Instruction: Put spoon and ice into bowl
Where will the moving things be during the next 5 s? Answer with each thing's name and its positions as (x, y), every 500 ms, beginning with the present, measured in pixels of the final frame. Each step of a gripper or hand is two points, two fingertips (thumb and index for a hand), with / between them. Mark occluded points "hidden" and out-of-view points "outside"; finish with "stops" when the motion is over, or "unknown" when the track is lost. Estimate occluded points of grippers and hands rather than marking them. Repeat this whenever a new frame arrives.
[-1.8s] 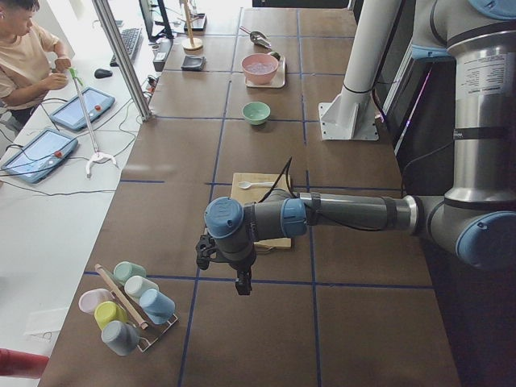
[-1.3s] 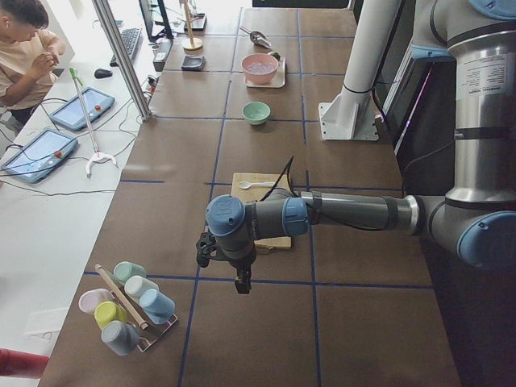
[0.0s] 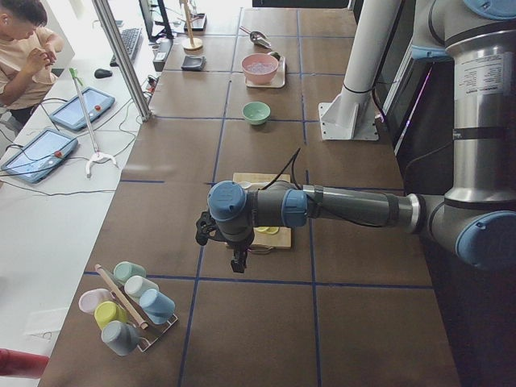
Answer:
white plastic spoon: (256, 185) hidden (256, 185) (256, 185) (256, 185) (256, 185) (256, 185) (257, 180) (259, 154) (261, 127) (263, 106)
hand on the left: (44, 52)/(48, 53) (43, 51)/(47, 52) (43, 51)/(47, 52) (42, 51)/(46, 52) (42, 51)/(46, 52) (42, 52)/(46, 53) (42, 54)/(47, 56) (45, 58)/(50, 61) (51, 64)/(56, 67) (58, 70)/(61, 73) (63, 74)/(66, 77)
hand on the right: (46, 55)/(51, 63) (45, 54)/(50, 62) (45, 54)/(49, 61) (44, 54)/(49, 61) (44, 54)/(49, 61) (44, 54)/(49, 61) (43, 54)/(48, 60) (41, 55)/(45, 59) (42, 60)/(47, 64) (43, 65)/(48, 69) (48, 72)/(53, 76)
robot's left gripper: (243, 268)/(248, 239) (246, 231)/(250, 205) (251, 196)/(251, 176) (253, 191)/(253, 173) (257, 190)/(257, 174) (258, 191)/(259, 176) (259, 191)/(259, 179) (259, 188)/(259, 182) (257, 178)/(257, 175) (256, 139)/(255, 136) (266, 108)/(265, 106)

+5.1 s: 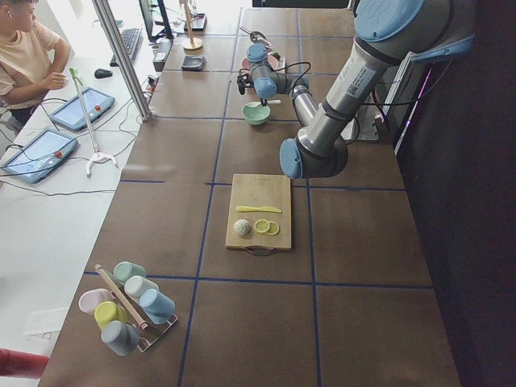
robot's left gripper: (266, 106)/(265, 103) (263, 104)/(262, 101) (261, 107)/(260, 100) (262, 112)/(261, 98) (263, 118)/(262, 102) (264, 121)/(263, 105) stops
robot's right gripper: (266, 6)/(265, 0) (266, 6)/(265, 1) (266, 8)/(265, 3) (265, 16)/(265, 11) (260, 40)/(262, 35) (257, 59)/(260, 52) (258, 66)/(259, 58) (259, 69)/(261, 62) (260, 69)/(260, 66) (260, 70)/(261, 67) (267, 88)/(268, 85)

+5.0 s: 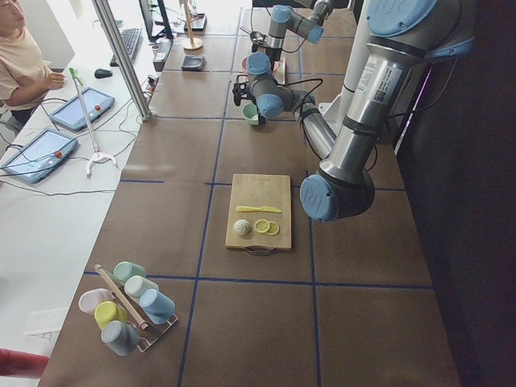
hand on the right: outside outside outside outside outside outside outside outside outside (53, 42)/(59, 43) (49, 34)/(47, 30)
robot's left gripper: (263, 123)/(263, 106) (263, 122)/(262, 105) (263, 122)/(263, 105) (263, 132)/(263, 114) (257, 164)/(261, 145) (241, 206)/(249, 184) (229, 244)/(241, 219) (230, 261)/(238, 234) (237, 268)/(244, 240) (239, 268)/(246, 240) (244, 271)/(250, 243)
robot's right gripper: (267, 86)/(268, 84) (266, 103)/(267, 101) (264, 107)/(266, 103) (261, 89)/(265, 83) (255, 47)/(259, 41) (257, 17)/(257, 11) (264, 1)/outside (269, 1)/outside (270, 2)/outside stops

